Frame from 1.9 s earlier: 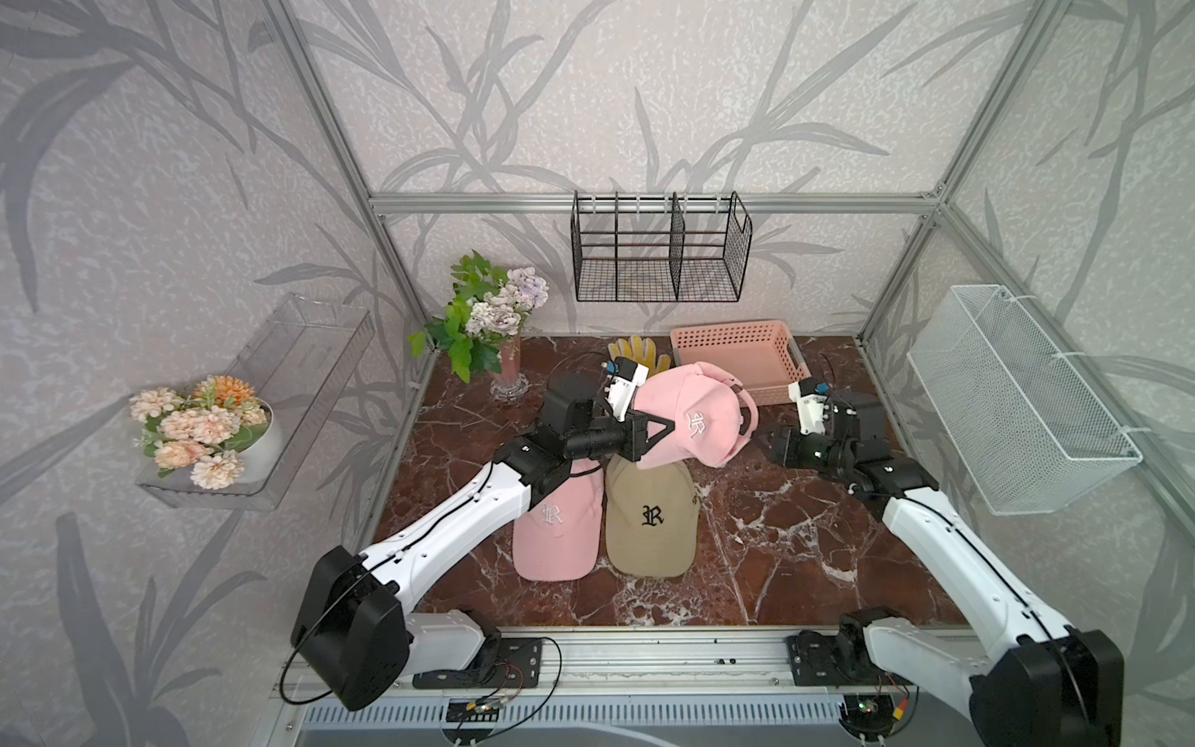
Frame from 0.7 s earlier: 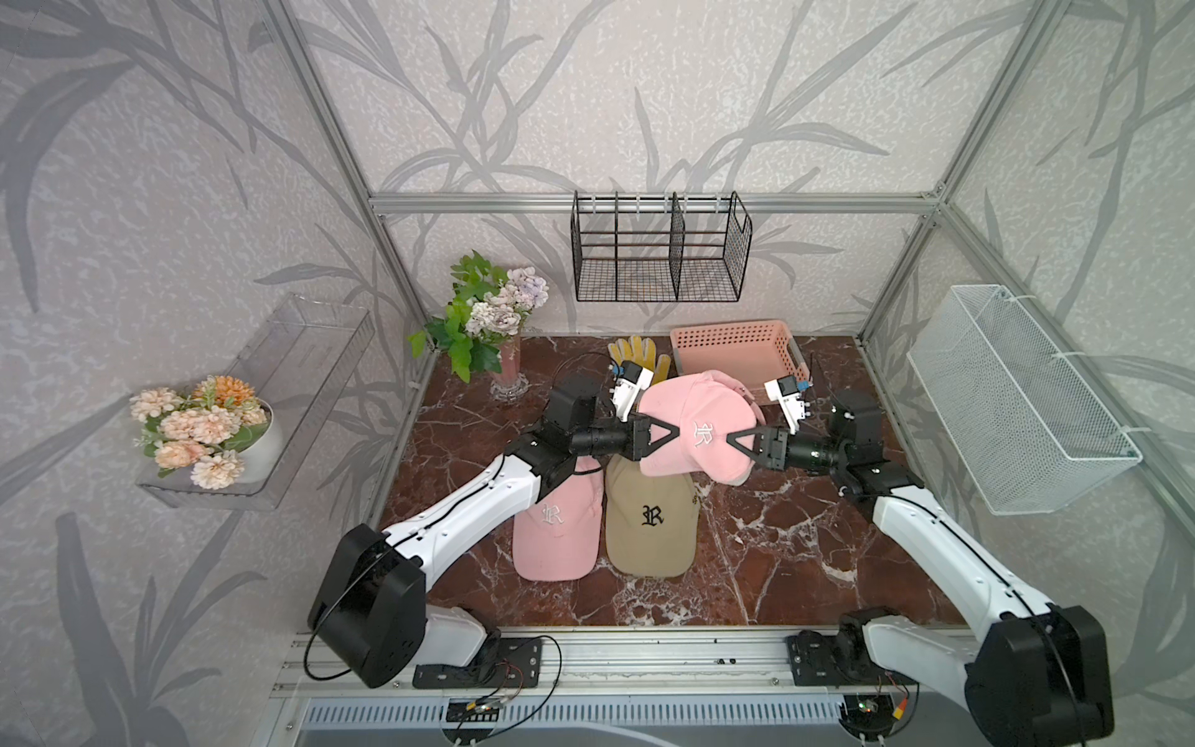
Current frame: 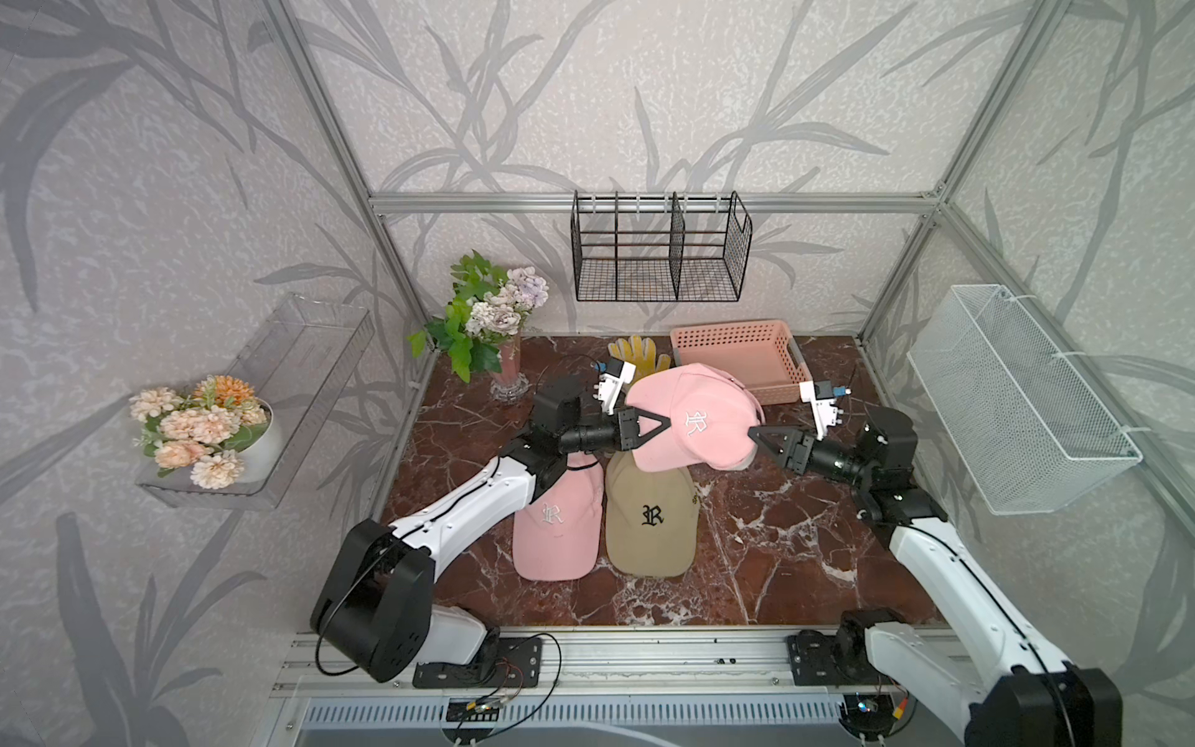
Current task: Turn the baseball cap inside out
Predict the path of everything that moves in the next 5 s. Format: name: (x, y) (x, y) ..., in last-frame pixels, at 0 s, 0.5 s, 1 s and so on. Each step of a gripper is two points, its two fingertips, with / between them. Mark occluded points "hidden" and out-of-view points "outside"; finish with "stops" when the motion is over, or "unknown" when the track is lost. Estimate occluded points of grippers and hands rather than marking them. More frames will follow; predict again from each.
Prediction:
pink baseball cap: (693, 416) (680, 402) (685, 407) (693, 406) (699, 403) (718, 405) (727, 417) (713, 441) (708, 440) (689, 424) (692, 422)
left gripper: (670, 420)/(668, 424) (670, 402)/(668, 405) (670, 403)/(668, 407) (675, 404)/(673, 407) (683, 396)/(674, 398) (695, 388)/(656, 381) (696, 394)/(655, 369) (714, 413)/(676, 381) (703, 406)/(679, 387) (676, 393)/(667, 384) (674, 387)/(670, 389)
right gripper: (749, 430)/(751, 435) (719, 463)/(730, 478) (724, 426)/(711, 459) (718, 418)/(701, 447) (717, 411)/(700, 433) (738, 417)/(725, 430) (758, 439)/(760, 445) (741, 435)/(742, 440) (736, 441)/(738, 445) (725, 449)/(727, 453) (717, 459)/(721, 466)

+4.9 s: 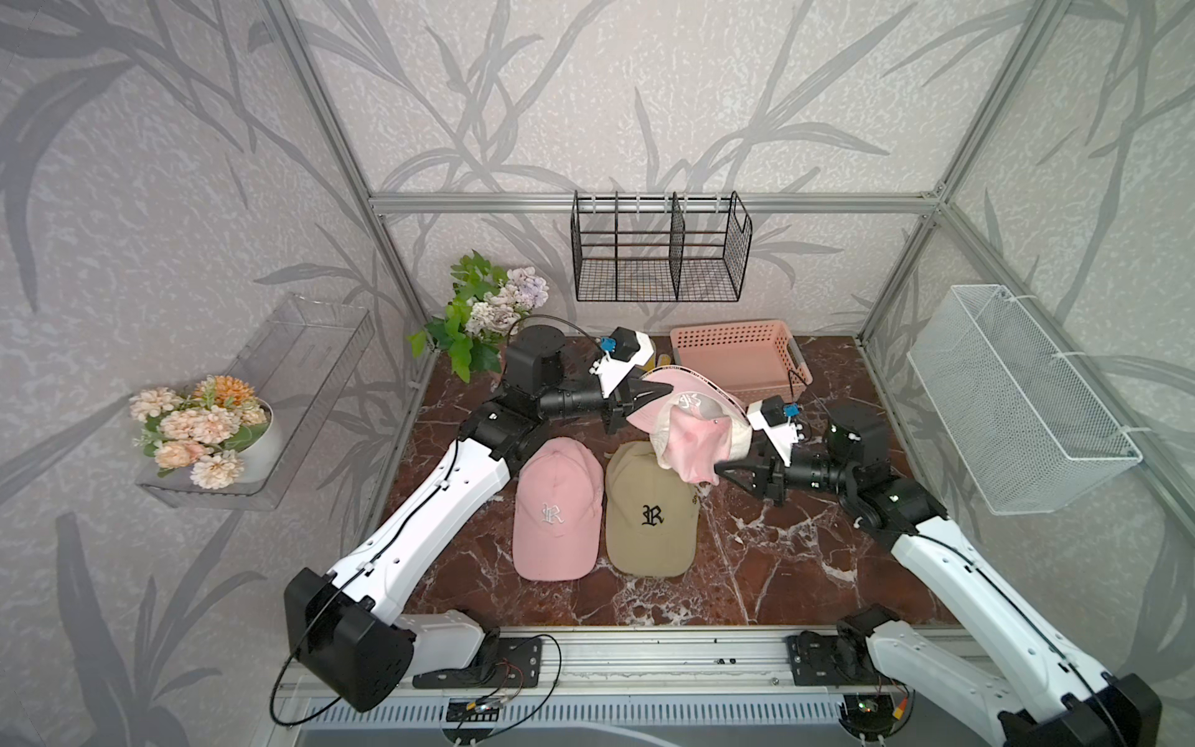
pink baseball cap: (691, 422) (696, 422) (700, 420) (701, 407) (703, 389) (700, 383) (708, 383) (709, 393) (711, 403) (714, 412) (717, 420)
left gripper: (674, 387)/(670, 388) (674, 389)/(671, 392) (673, 388)/(671, 392) (668, 377)/(666, 381) (663, 360)/(661, 364) (657, 359)/(655, 363) (663, 362)/(661, 366) (672, 370)/(670, 374) (680, 377)/(678, 381) (685, 382)/(684, 386) (691, 387)/(689, 390)
right gripper: (713, 465)/(717, 471) (734, 436)/(739, 447) (752, 415)/(757, 431) (755, 425)/(757, 445) (748, 432)/(753, 450) (730, 446)/(741, 466) (719, 433)/(711, 463) (721, 433)/(697, 475) (720, 430)/(691, 474) (714, 422)/(697, 453) (708, 415)/(702, 433)

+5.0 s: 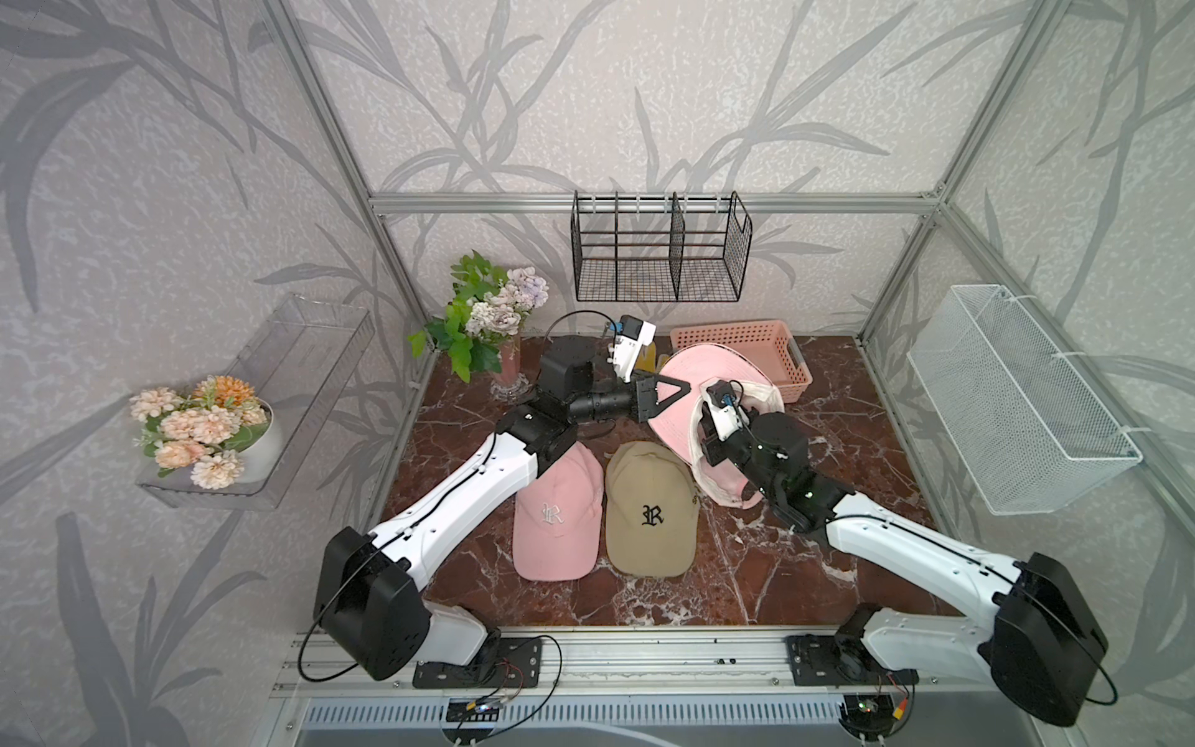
pink baseball cap: (717, 420) (723, 424) (721, 424) (717, 424) (721, 422) (724, 422) (696, 392) (704, 406) (704, 399) (707, 400) (714, 425)
left gripper: (691, 387)/(689, 390) (691, 387)/(689, 390) (690, 387)/(688, 390) (689, 387)/(687, 390) (690, 388)/(688, 391) (689, 388)/(687, 392) (674, 366)/(670, 366) (696, 421)/(692, 417) (699, 416)/(695, 411) (704, 416)/(701, 410) (698, 433)/(684, 416)
right gripper: (708, 415)/(702, 433) (730, 413)/(723, 441) (723, 423)/(728, 455) (718, 440)/(715, 468) (733, 447)/(726, 471) (730, 444)/(741, 472) (745, 409)/(758, 435) (759, 404)/(771, 434) (751, 400)/(764, 429) (749, 404)/(756, 417) (752, 422)/(756, 431)

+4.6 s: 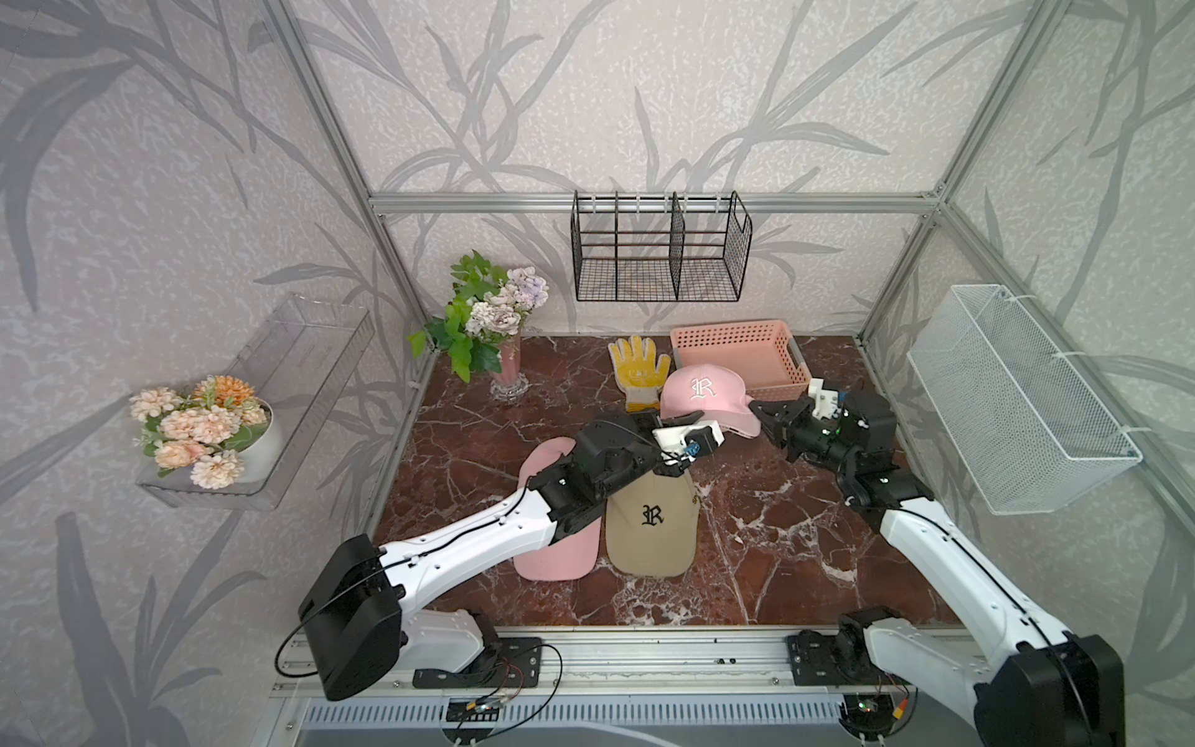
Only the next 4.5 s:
pink baseball cap: (708, 402) (716, 431) (724, 460) (732, 489) (743, 489) stops
left gripper: (706, 416)/(702, 411) (696, 437)/(680, 417) (686, 458)/(657, 423) (676, 478)/(635, 430) (674, 470)/(624, 430) (653, 446)/(593, 425) (578, 434)/(518, 431) (503, 437)/(446, 448) (491, 448)/(432, 463) (508, 451)/(447, 458)
right gripper: (749, 405)/(754, 415) (752, 426)/(757, 435) (756, 448)/(759, 454) (760, 469)/(762, 474) (766, 481)/(771, 490) (767, 490)/(782, 499) (798, 474)/(798, 493) (826, 456)/(814, 479) (823, 447)/(814, 468) (811, 440)/(806, 464)

